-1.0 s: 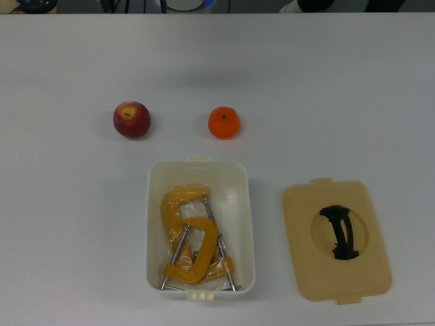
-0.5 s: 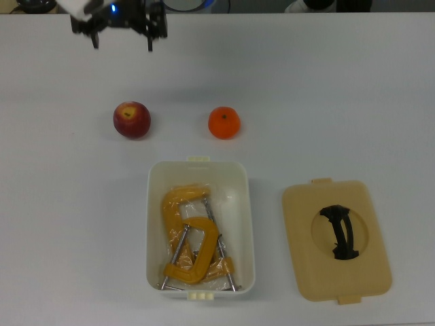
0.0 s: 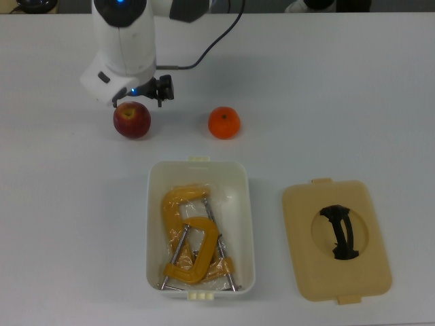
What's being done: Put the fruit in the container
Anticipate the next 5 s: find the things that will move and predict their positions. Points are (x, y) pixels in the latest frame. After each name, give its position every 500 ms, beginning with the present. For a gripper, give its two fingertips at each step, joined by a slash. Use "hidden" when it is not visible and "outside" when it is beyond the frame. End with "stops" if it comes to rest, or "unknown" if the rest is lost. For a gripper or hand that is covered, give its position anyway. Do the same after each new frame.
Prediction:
red apple: (132, 120) (129, 121) (126, 135) (130, 158) (136, 167) (133, 175) (135, 175) (127, 168) (128, 148) (200, 202) (224, 202)
gripper: (117, 104)/(158, 104) (114, 114)/(149, 114) (119, 115)/(133, 114) (99, 113)/(130, 112) (96, 149)/(138, 148) (111, 161)/(152, 159) (115, 173)/(156, 171) (108, 165)/(146, 164) (107, 143)/(151, 148) (167, 169)/(213, 179) (188, 133)/(232, 129)

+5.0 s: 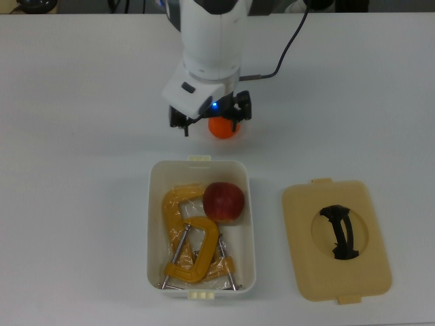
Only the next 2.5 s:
orange: (224, 123) (224, 123) (218, 125) (208, 128) (196, 166) (177, 203)
gripper: (188, 133)/(232, 129) (209, 126)/(245, 116) (204, 131)/(232, 123) (189, 135)/(224, 129) (174, 166)/(219, 168) (162, 143)/(210, 150)

